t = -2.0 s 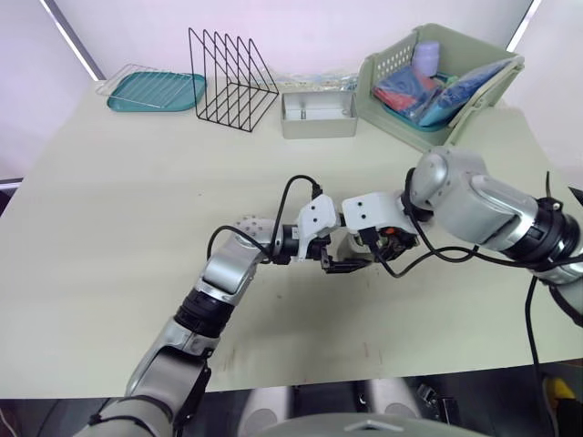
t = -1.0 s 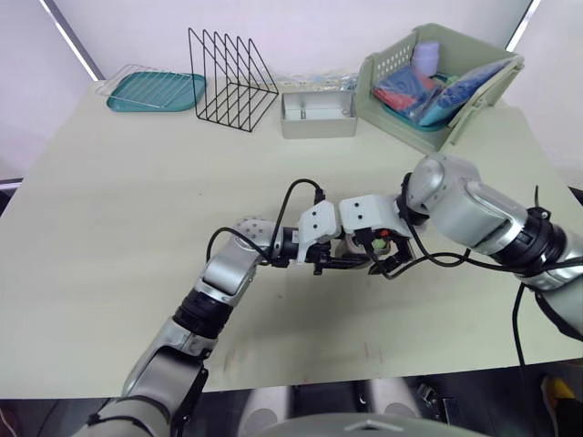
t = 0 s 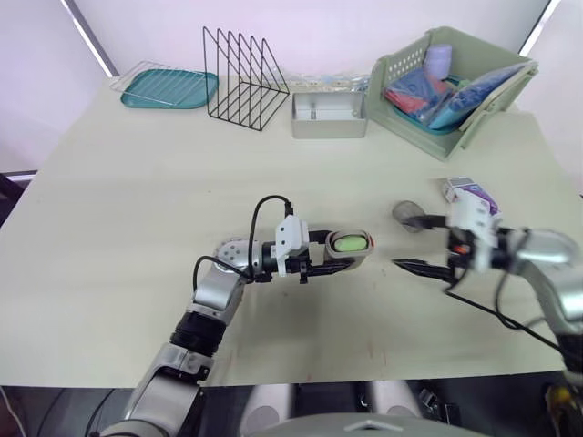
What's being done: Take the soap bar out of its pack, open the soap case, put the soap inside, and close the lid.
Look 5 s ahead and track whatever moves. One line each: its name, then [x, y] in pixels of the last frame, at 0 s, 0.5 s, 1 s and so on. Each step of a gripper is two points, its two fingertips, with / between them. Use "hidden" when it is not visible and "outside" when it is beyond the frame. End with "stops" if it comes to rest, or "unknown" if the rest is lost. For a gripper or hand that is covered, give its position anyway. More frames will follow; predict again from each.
translucent gray soap case body: [347, 250] [343, 253] [346, 262] [352, 263] stops
green soap bar: [349, 248] [344, 251] [347, 260] [353, 260] stops
left gripper: [355, 261]/[350, 236] [350, 264]/[345, 239] [352, 274]/[347, 247] [358, 275]/[353, 247] [362, 276]/[357, 249] stops
right gripper: [391, 260]/[400, 221] [462, 272]/[487, 247] [469, 273]/[493, 247] [434, 230]/[452, 202] [399, 219]/[411, 201] [396, 217]/[410, 201] [395, 221]/[408, 202] [396, 225]/[408, 204] [394, 222]/[406, 206] [396, 217]/[406, 201] [396, 219]/[402, 201]

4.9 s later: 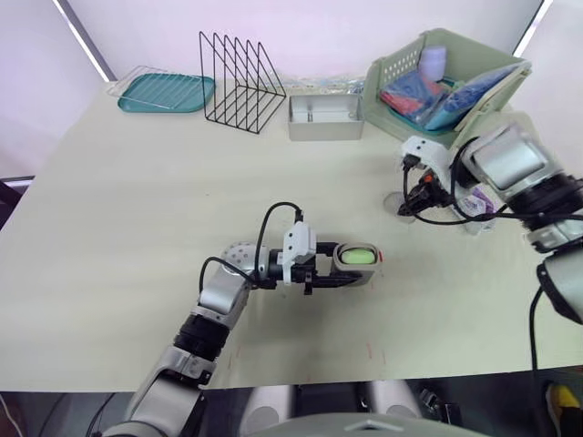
translucent gray soap case lid: [400, 208] [384, 233] [370, 240] [363, 244] [359, 247] stops
right gripper: [397, 213]/[406, 198] [389, 245]/[385, 217] [375, 254]/[370, 225] [369, 259]/[363, 229] [363, 260]/[357, 230] stops

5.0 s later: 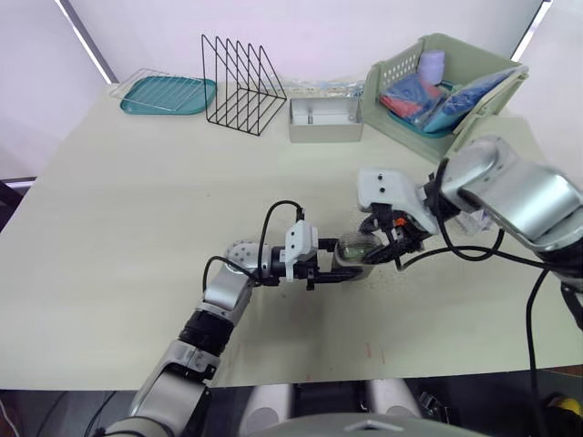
right gripper: [361, 261]/[359, 229] [371, 269]/[369, 234] [380, 276]/[379, 239] [385, 281]/[384, 247] [383, 283]/[382, 263] [381, 285]/[381, 278] [378, 276]/[379, 273] [374, 268]/[375, 264] [372, 264]/[373, 260] stops

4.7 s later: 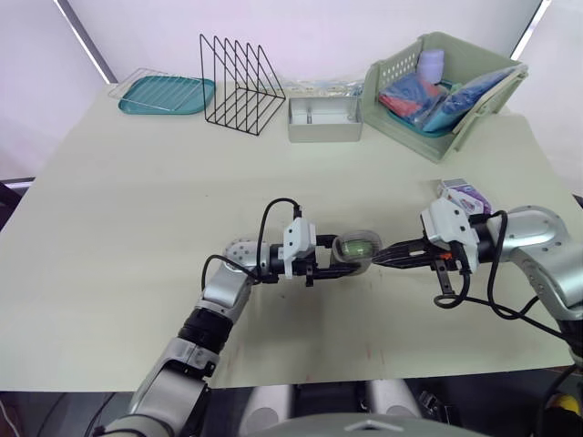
right gripper: [371, 261]/[372, 258] [372, 263]/[373, 259] [374, 264]/[374, 260] [389, 264]/[389, 261] [387, 253]/[388, 250] [382, 247]/[383, 245] [380, 246]/[381, 244] [378, 244]/[379, 241] [373, 239]/[374, 235] [368, 235]/[369, 232] [365, 237]/[365, 233]

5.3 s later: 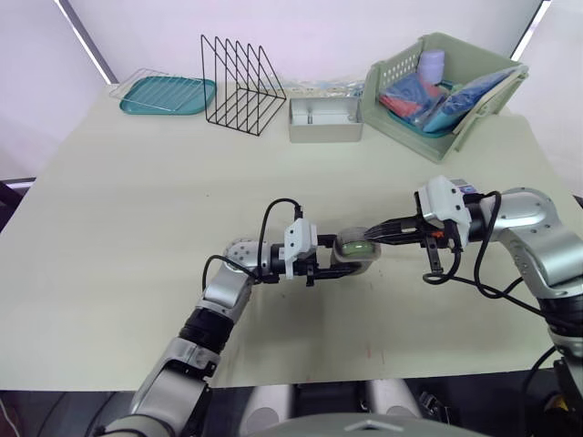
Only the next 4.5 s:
translucent gray soap case body: [354, 256] [354, 256] [354, 256] [354, 256] [354, 256] [344, 266] [341, 267] [340, 264] [336, 263] [334, 263]
green soap bar: [356, 252] [356, 252] [356, 252] [356, 252] [356, 252] [345, 266] [342, 269] [341, 266] [337, 265] [335, 265]
translucent gray soap case lid: [358, 242] [357, 244] [357, 246] [357, 246] [357, 246] [346, 241] [341, 238] [339, 236] stops
left gripper: [362, 266]/[357, 241] [362, 266]/[357, 241] [361, 267]/[356, 242] [361, 267]/[356, 242] [361, 267]/[356, 242] [354, 265]/[348, 256] [353, 258]/[346, 255] [339, 254]/[329, 244] [315, 253]/[300, 233] [300, 253]/[282, 226]
right gripper: [363, 237]/[364, 233] [361, 238]/[362, 234] [362, 239]/[363, 236] [363, 239]/[363, 235] [379, 272]/[374, 224] [378, 271]/[374, 223] [377, 272]/[373, 224] [377, 269]/[376, 223] [378, 263]/[381, 220] [379, 259]/[383, 218]

